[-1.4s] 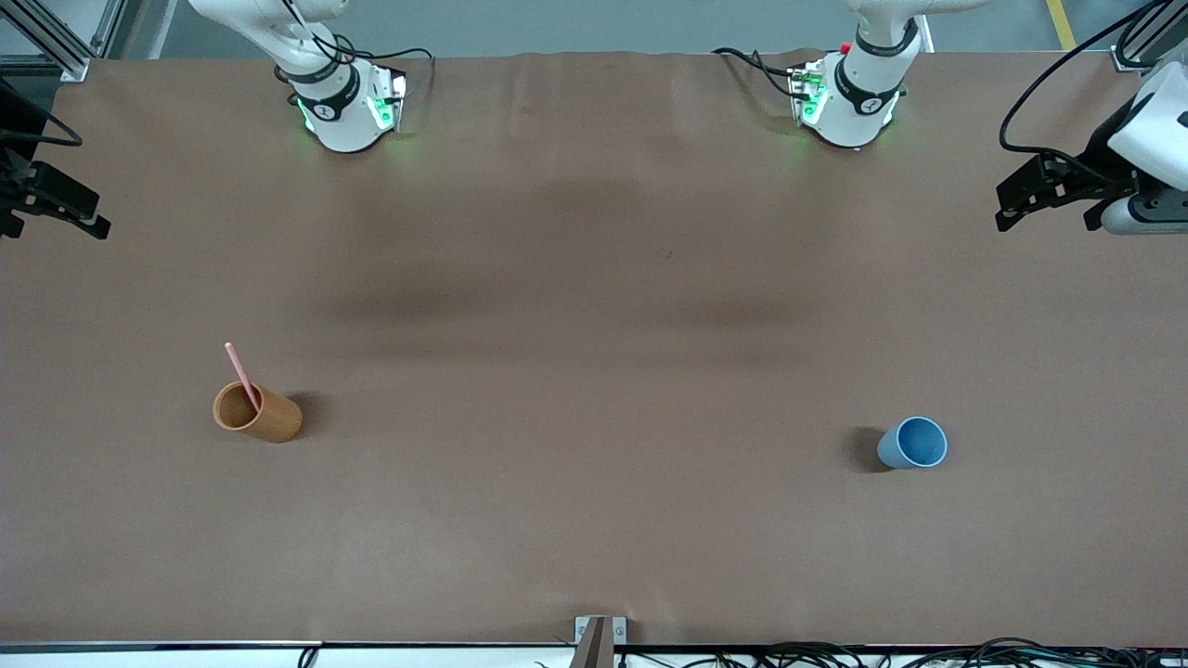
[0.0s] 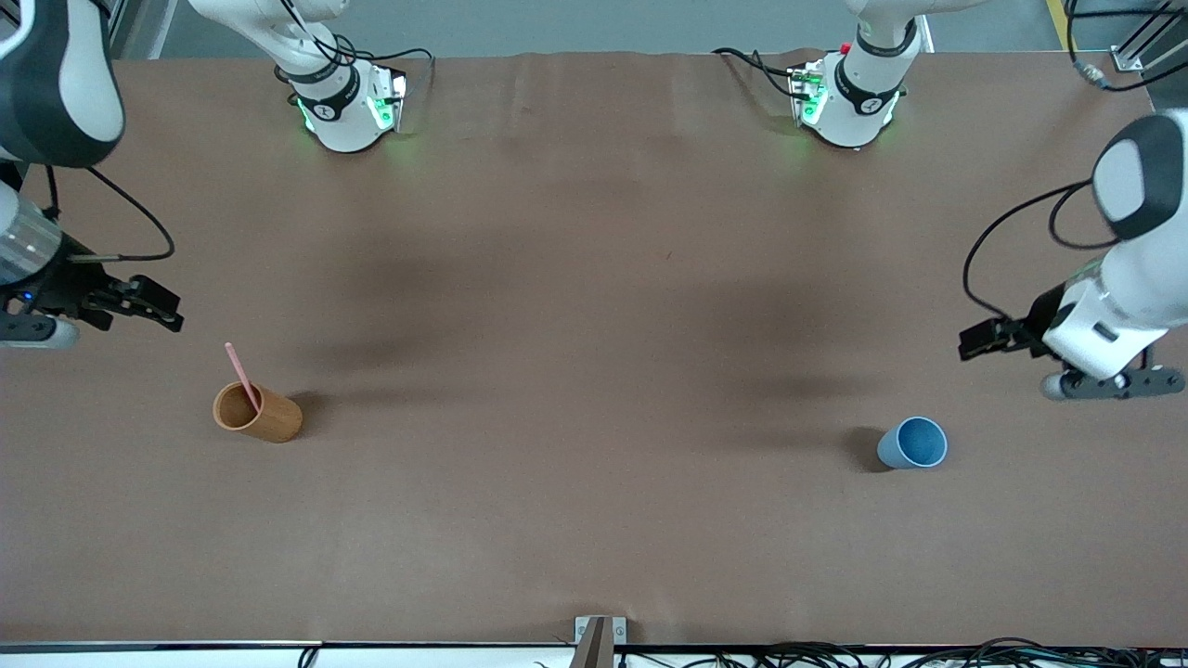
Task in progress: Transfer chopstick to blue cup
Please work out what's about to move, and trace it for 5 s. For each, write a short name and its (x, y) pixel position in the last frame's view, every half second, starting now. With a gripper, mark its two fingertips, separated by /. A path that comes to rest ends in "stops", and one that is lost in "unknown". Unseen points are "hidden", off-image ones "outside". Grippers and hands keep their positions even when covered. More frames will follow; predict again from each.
pink chopstick: (249, 386) (249, 386) (249, 386) (249, 386) (249, 386) (236, 377) (212, 360) (184, 338) (240, 319) (375, 303) (510, 297)
blue cup: (911, 443) (911, 443) (911, 443) (905, 445) (812, 411) (707, 376) (635, 359) (570, 343) stops
robot's left gripper: (965, 354)/(1030, 351) (938, 412)/(991, 407) (923, 433)/(956, 429) (931, 437)/(934, 437) (850, 419)/(853, 419) (694, 350)/(697, 350) (614, 329)/(617, 328) (587, 331)/(589, 330) (573, 345)/(601, 336) (688, 362)/(748, 337) (881, 311)/(958, 292)
robot's right gripper: (111, 324)/(176, 325) (164, 341)/(221, 341) (194, 342)/(245, 343) (208, 345)/(247, 345) (224, 347)/(239, 347) (226, 349)/(231, 349) (206, 345)/(212, 345) (143, 291)/(150, 291) (194, 267)/(202, 267) (356, 250)/(363, 252) (506, 248)/(513, 249)

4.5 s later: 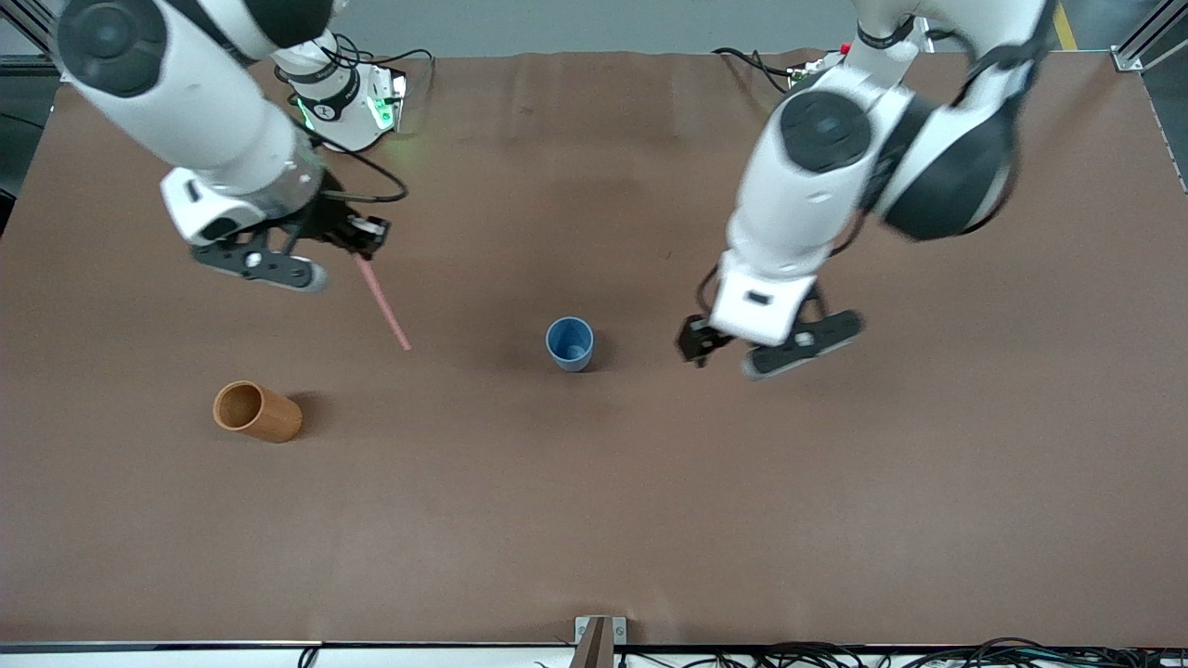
pink chopstick: (382, 302) (513, 297) (558, 299) (555, 319) (566, 326) (572, 317) stops
robot's left gripper: (699, 360)/(759, 335) (889, 308)/(966, 289) (985, 261)/(1072, 253) (979, 245)/(1067, 241) (1008, 234)/(1097, 236) (1011, 217)/(1094, 218) stops
robot's right gripper: (364, 249)/(371, 251) (513, 248)/(519, 250) (546, 255)/(552, 256) (547, 278)/(553, 279) (558, 294)/(569, 297) (500, 300)/(553, 313) (300, 300)/(369, 313) (107, 275)/(183, 283) (18, 220)/(103, 226) outside/(62, 192) outside/(79, 210)

